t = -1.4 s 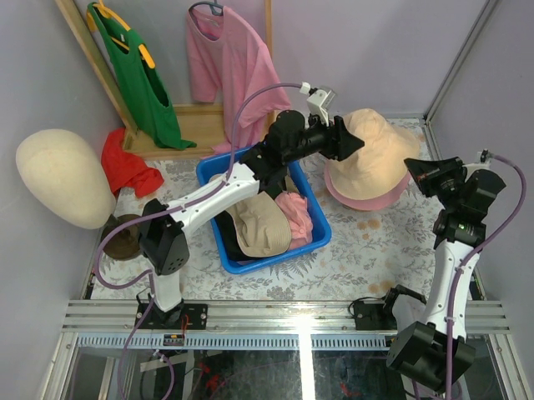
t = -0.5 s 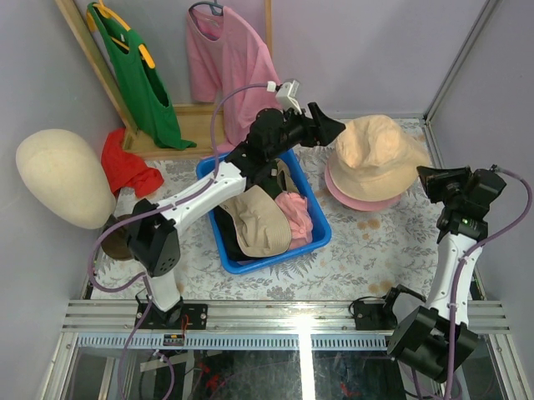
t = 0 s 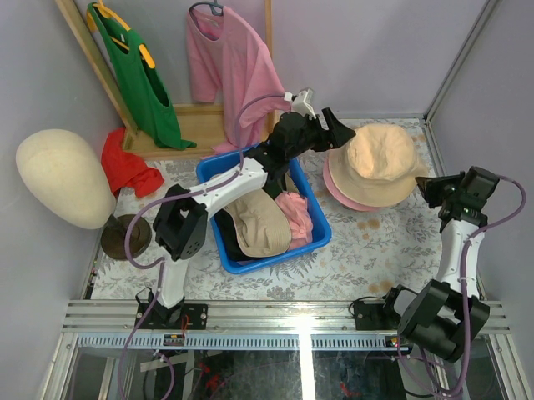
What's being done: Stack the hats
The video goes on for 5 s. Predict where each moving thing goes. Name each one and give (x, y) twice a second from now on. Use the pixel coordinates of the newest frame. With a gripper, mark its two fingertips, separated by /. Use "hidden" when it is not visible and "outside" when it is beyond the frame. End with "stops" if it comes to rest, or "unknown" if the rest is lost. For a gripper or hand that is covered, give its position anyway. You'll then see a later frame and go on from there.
robot's left gripper: (333, 131)/(350, 128) (343, 128)/(358, 124) (340, 135)/(355, 129) (337, 142)/(352, 136) (333, 146)/(350, 139) (322, 140)/(340, 132) (319, 134)/(338, 124) (289, 114)/(309, 103) (229, 149)/(251, 137) (199, 176)/(221, 162) (179, 193)/(198, 174)
robot's right gripper: (419, 179)/(419, 179) (429, 161)/(429, 161) (422, 165)/(422, 166) (415, 176)/(415, 177) (413, 180)/(413, 181) (420, 168)/(422, 177) (424, 168)/(426, 176) (443, 146)/(446, 156) (377, 90)/(385, 95) (247, 153)/(258, 150) (218, 205)/(231, 199)

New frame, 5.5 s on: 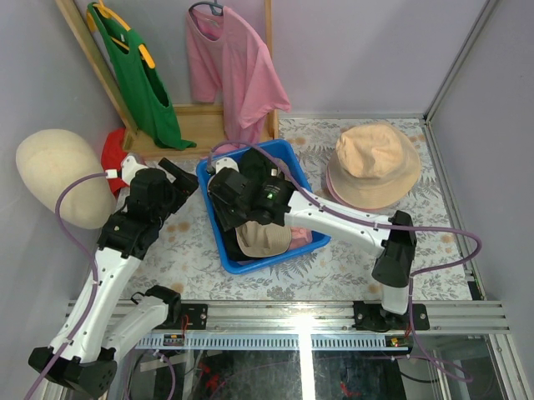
black bucket hat with beige lining: (249, 220) (247, 214) (243, 199) (237, 170) (258, 133) (287, 109) (307, 100) (324, 102) (334, 105) (333, 115) (331, 122)
robot's left gripper: (176, 196)/(194, 177) (174, 197)/(192, 177) (180, 191)/(197, 171) (193, 174)/(206, 152) (214, 160)/(228, 140) (239, 147)/(255, 129) (266, 133)/(281, 116) (289, 117)/(303, 101) (296, 108)/(306, 97) (306, 97)/(308, 94) (312, 95)/(312, 95)
robot's right gripper: (223, 221)/(235, 214) (229, 214)/(229, 214) (227, 176)/(227, 176) (235, 133)/(235, 133) (263, 94)/(263, 94) (309, 73)/(309, 73) (322, 68)/(322, 68) (358, 60)/(358, 60) (357, 74)/(357, 74) (358, 89)/(358, 89) (355, 105)/(355, 105)

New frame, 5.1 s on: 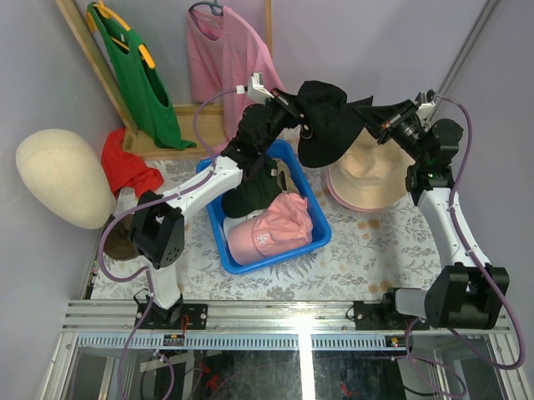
black bucket hat with beige lining: (330, 123) (330, 126) (331, 128) (355, 148) (362, 151) (365, 154) stops
robot's left gripper: (312, 95)/(312, 95) (313, 97)/(313, 97) (313, 94)/(313, 94) (331, 86)/(331, 86) (333, 104)/(336, 103) (327, 106)/(336, 102) (323, 110)/(335, 105) (324, 115)/(336, 109) (325, 114)/(338, 108) (331, 118)/(341, 113) (337, 123)/(346, 119)
robot's right gripper: (355, 107)/(355, 107) (354, 113)/(354, 113) (361, 119)/(361, 119) (384, 126)/(384, 126) (395, 137)/(395, 137) (398, 149)/(398, 149) (396, 156)/(396, 156) (395, 159)/(394, 161) stops

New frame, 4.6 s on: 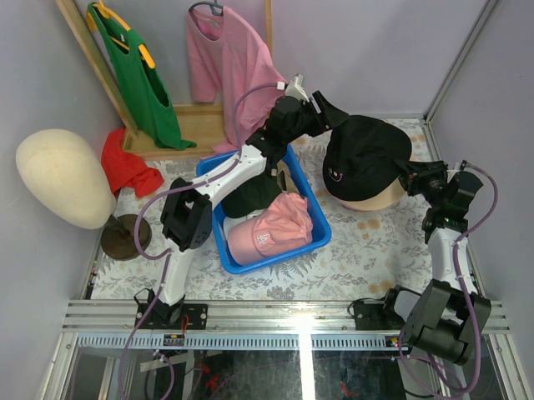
black bucket hat with beige lining: (365, 157) (364, 155) (365, 149) (367, 146) (369, 154) (370, 162) stops
robot's left gripper: (333, 118)/(344, 112) (342, 122)/(344, 120) (346, 113)/(346, 113) (351, 105)/(351, 105) (356, 116)/(356, 116) (339, 128)/(354, 123) (315, 127)/(330, 116) (308, 132)/(321, 119) (315, 139)/(325, 127) (327, 142)/(333, 132) (332, 138)/(332, 137)
robot's right gripper: (396, 158)/(395, 162) (397, 158)/(396, 162) (400, 155)/(400, 158) (403, 154)/(402, 157) (411, 162)/(410, 165) (408, 173)/(407, 177) (407, 175)/(407, 179) (406, 177)/(406, 181) (406, 177)/(406, 181) (406, 177)/(406, 181) (408, 173)/(408, 178)

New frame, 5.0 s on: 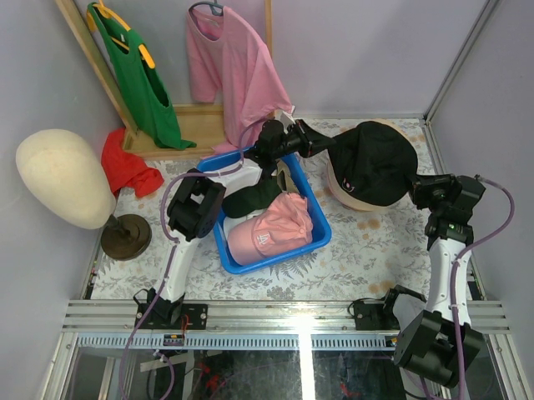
robot's left gripper: (332, 138)/(332, 137) (329, 137)/(329, 137) (328, 130)/(328, 130) (328, 135)/(328, 135) (329, 143)/(329, 143) (330, 145)/(330, 145) (329, 133)/(329, 133) (328, 133)/(330, 129) (327, 137)/(331, 130) (332, 133)/(334, 126) (334, 134)/(336, 127)
robot's right gripper: (408, 173)/(408, 178) (413, 168)/(413, 172) (413, 170)/(413, 172) (413, 172)/(413, 172) (411, 177)/(411, 178) (410, 179)/(410, 179) (422, 161)/(422, 162) (419, 165)/(419, 165) (418, 163)/(418, 163) (417, 162)/(417, 162) (417, 157)/(417, 157)

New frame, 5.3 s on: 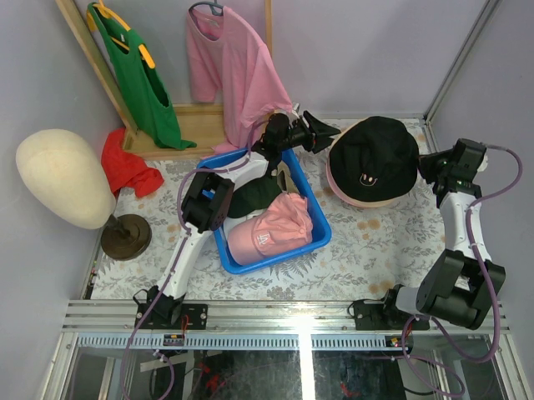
robot's left gripper: (334, 136)/(336, 128) (337, 136)/(339, 129) (339, 137)/(340, 131) (339, 137)/(339, 137) (336, 141)/(336, 141) (336, 141)/(336, 141) (334, 141)/(334, 141) (333, 143)/(333, 143) (325, 152)/(329, 145) (321, 155)/(326, 146) (321, 148)/(327, 138)
robot's right gripper: (416, 156)/(416, 157) (415, 153)/(415, 153) (412, 148)/(412, 148) (411, 147)/(411, 147) (410, 149)/(410, 149) (406, 153)/(406, 154) (403, 155)/(403, 155) (401, 156)/(401, 157) (403, 158)/(404, 160) (409, 156)/(411, 162) (421, 150)/(424, 160)

